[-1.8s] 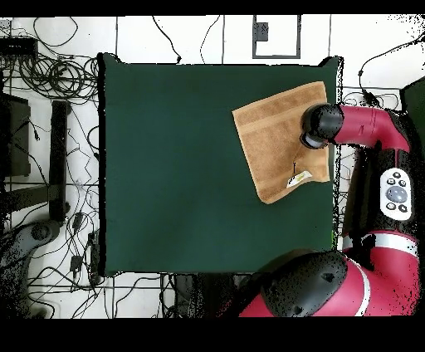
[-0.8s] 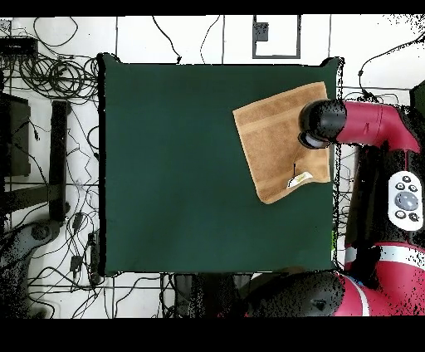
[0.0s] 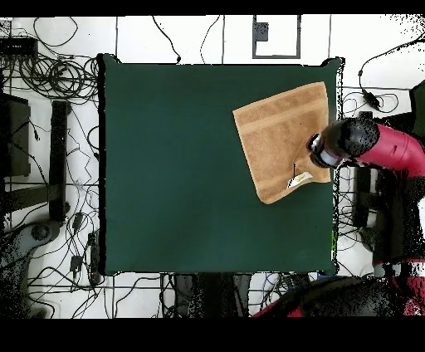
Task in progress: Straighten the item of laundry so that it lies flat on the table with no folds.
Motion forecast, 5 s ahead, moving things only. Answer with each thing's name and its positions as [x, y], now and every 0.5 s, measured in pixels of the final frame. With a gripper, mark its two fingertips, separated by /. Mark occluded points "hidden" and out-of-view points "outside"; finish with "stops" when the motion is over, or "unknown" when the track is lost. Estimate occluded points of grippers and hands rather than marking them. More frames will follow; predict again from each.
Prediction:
gripper: [314, 152]/[324, 159] [309, 170]/[320, 177] [307, 158]/[319, 163] [306, 156]/[318, 160] [304, 167]/[316, 172] [319, 185]/[331, 191] [328, 199]/[341, 204] [333, 187]/[346, 192] [325, 176]/[338, 180] [315, 177]/[327, 181] [317, 177]/[329, 181]

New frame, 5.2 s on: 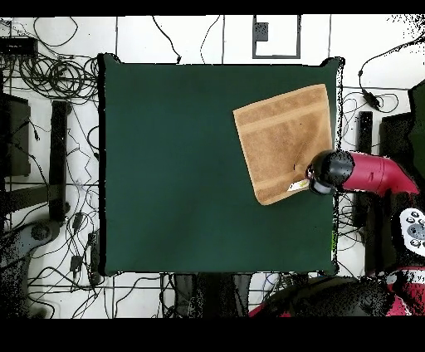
gripper: [317, 177]/[329, 181] [317, 177]/[329, 181] [322, 177]/[334, 182] [335, 179]/[347, 183] [337, 178]/[350, 182] [337, 179]/[349, 184] [331, 185]/[343, 190] [321, 184]/[332, 189] [316, 184]/[328, 188] [312, 180]/[324, 184] [302, 182]/[314, 185]

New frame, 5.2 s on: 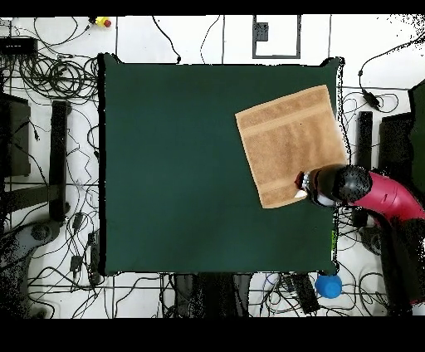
tan towel: [294, 147] [294, 147] [294, 147] [294, 147] [294, 147] [294, 147] [294, 147] [293, 146] [292, 145] [291, 142] [289, 139]
gripper: [300, 182]/[312, 186] [295, 182]/[306, 185] [288, 174]/[300, 176] [286, 172]/[298, 175] [283, 173]/[295, 176] [279, 170]/[290, 174] [279, 170]/[290, 174] [278, 168]/[289, 173] [277, 165]/[288, 171] [274, 161]/[285, 166] [266, 150]/[276, 156]

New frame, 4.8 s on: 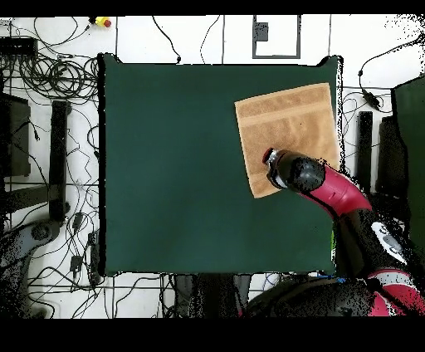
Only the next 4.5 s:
tan towel: [290, 139] [288, 138] [288, 137] [287, 139] [284, 143] stops
gripper: [269, 154]/[279, 160] [265, 148]/[275, 155] [266, 148]/[276, 155] [267, 153]/[275, 161] [261, 166]/[270, 174] [259, 169]/[267, 177] [254, 172]/[263, 179] [252, 179]/[261, 186] [258, 184]/[268, 191] [267, 184]/[280, 190]

